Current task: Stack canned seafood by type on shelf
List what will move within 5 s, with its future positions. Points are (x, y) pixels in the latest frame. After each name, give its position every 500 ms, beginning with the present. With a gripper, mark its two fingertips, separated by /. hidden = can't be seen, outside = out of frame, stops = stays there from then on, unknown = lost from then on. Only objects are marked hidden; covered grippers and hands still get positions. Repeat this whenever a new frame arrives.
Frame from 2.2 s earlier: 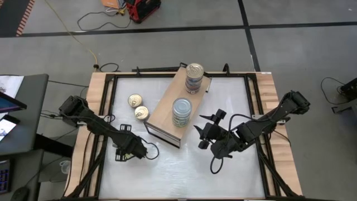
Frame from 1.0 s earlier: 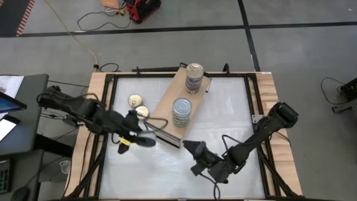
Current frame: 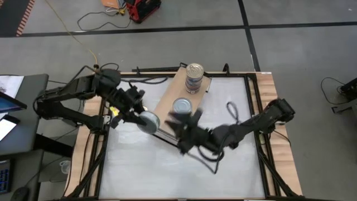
silver can with green label: (148, 122) (162, 108) (170, 102) (175, 103) (181, 103) (181, 102) stops
robot's left gripper: (150, 119)/(146, 123) (165, 104)/(162, 109) (173, 96)/(171, 99) (179, 101)/(177, 105) (181, 102)/(180, 105) (181, 102)/(180, 105) (181, 101)/(181, 105) (181, 101)/(181, 105) (182, 100)/(180, 108) (174, 84)/(171, 98) (174, 92)/(170, 106)
robot's right gripper: (166, 121)/(170, 112) (184, 104)/(186, 92) (186, 107)/(188, 97) (190, 107)/(192, 97) (191, 106)/(192, 96) (191, 105)/(192, 95) (190, 104)/(190, 95) (185, 106)/(186, 97) (185, 104)/(186, 98) (186, 105)/(187, 100) (188, 100)/(189, 97)

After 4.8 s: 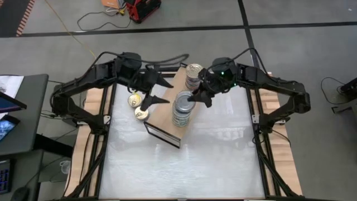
silver can with green label: (185, 102) (182, 101) (182, 102) (183, 103) (183, 103) (185, 102) (184, 102) (186, 97) (188, 93) stops
robot's left gripper: (173, 88)/(169, 102) (175, 93)/(170, 108) (173, 96)/(168, 110) (173, 96)/(168, 110) (173, 97)/(168, 111) (173, 98)/(167, 111) (173, 96)/(168, 110) (174, 97)/(168, 111) (171, 96)/(167, 109) (165, 83)/(164, 95) (166, 76)/(166, 87)
robot's right gripper: (188, 101)/(189, 97) (186, 102)/(188, 99) (186, 106)/(187, 103) (188, 108)/(189, 106) (188, 109)/(190, 107) (189, 109)/(192, 108) (190, 113)/(193, 111) (189, 118)/(192, 116) (206, 120)/(211, 112) (210, 127)/(214, 115) (215, 108)/(221, 96)

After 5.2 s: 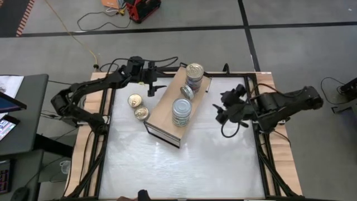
silver can with green label: (187, 93) (186, 91) (185, 90) (186, 91) (186, 92) (187, 92) (189, 94) (188, 93) (187, 92) (188, 95) (190, 101)
robot's left gripper: (167, 75)/(167, 86) (168, 75)/(168, 86) (171, 78)/(171, 89) (174, 81)/(173, 92) (176, 71)/(179, 82) (178, 76)/(180, 87) (179, 80)/(180, 91) (181, 84)/(181, 95) (181, 85)/(181, 96) (181, 91)/(179, 102) (180, 93)/(178, 103)
robot's right gripper: (213, 104)/(220, 94) (200, 110)/(206, 101) (198, 109)/(205, 99) (193, 108)/(199, 98) (192, 106)/(199, 97) (193, 104)/(200, 95) (192, 106)/(200, 96) (192, 104)/(200, 94) (188, 102)/(195, 93) (188, 101)/(195, 92) (189, 102)/(193, 95)

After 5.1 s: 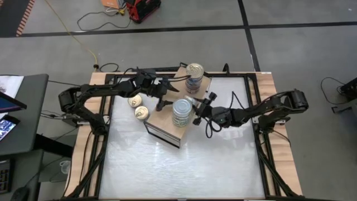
silver can with green label: (191, 102) (204, 98) (191, 103) (183, 105) (182, 105) (182, 105) (182, 104) (183, 103) (182, 104) stops
robot's left gripper: (179, 92)/(177, 103) (168, 81)/(168, 93) (166, 88)/(164, 101) (165, 93)/(162, 105) (166, 95)/(163, 108) (167, 92)/(164, 106) (178, 86)/(176, 99) (185, 89)/(182, 102) (183, 90)/(181, 103) stops
robot's right gripper: (190, 103)/(193, 98) (204, 101)/(209, 95) (193, 104)/(196, 98) (187, 105)/(188, 101) (185, 107)/(185, 103) (185, 108)/(185, 104) (185, 108)/(185, 104) (185, 108)/(184, 105) (184, 111)/(184, 107) (183, 116)/(183, 110) (181, 119)/(182, 113)

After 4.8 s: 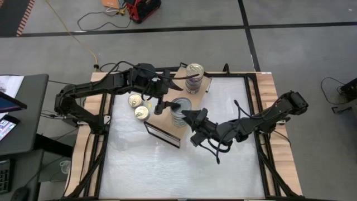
robot's left gripper: (182, 92)/(179, 105) (182, 92)/(179, 105) (179, 91)/(176, 105) (177, 89)/(174, 104) (160, 94)/(158, 108) (141, 100)/(142, 112) (139, 108)/(140, 119) (139, 119)/(137, 130) (139, 116)/(138, 126) stops
robot's right gripper: (182, 117)/(182, 111) (180, 120)/(180, 113) (183, 121)/(184, 114) (188, 118)/(192, 109) (206, 120)/(210, 108) (214, 123)/(221, 113) (212, 117)/(219, 109) (214, 114)/(221, 107) (213, 111)/(220, 103) (212, 111)/(219, 103) (211, 114)/(218, 105)

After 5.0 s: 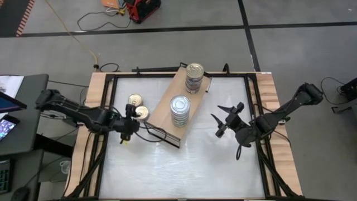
purple can with gold lid: (142, 113) (142, 113) (142, 113) (142, 113) (142, 113) (142, 113) (142, 113) hidden (141, 126) (141, 122) hidden
robot's left gripper: (140, 116)/(139, 125) (140, 116)/(138, 124) (139, 115)/(137, 123) (138, 116)/(134, 123) (140, 119)/(136, 125) (141, 117)/(137, 123) (140, 118)/(138, 122) (135, 132)/(135, 132) (138, 134)/(138, 135) (141, 124)/(137, 134) (142, 121)/(136, 130)

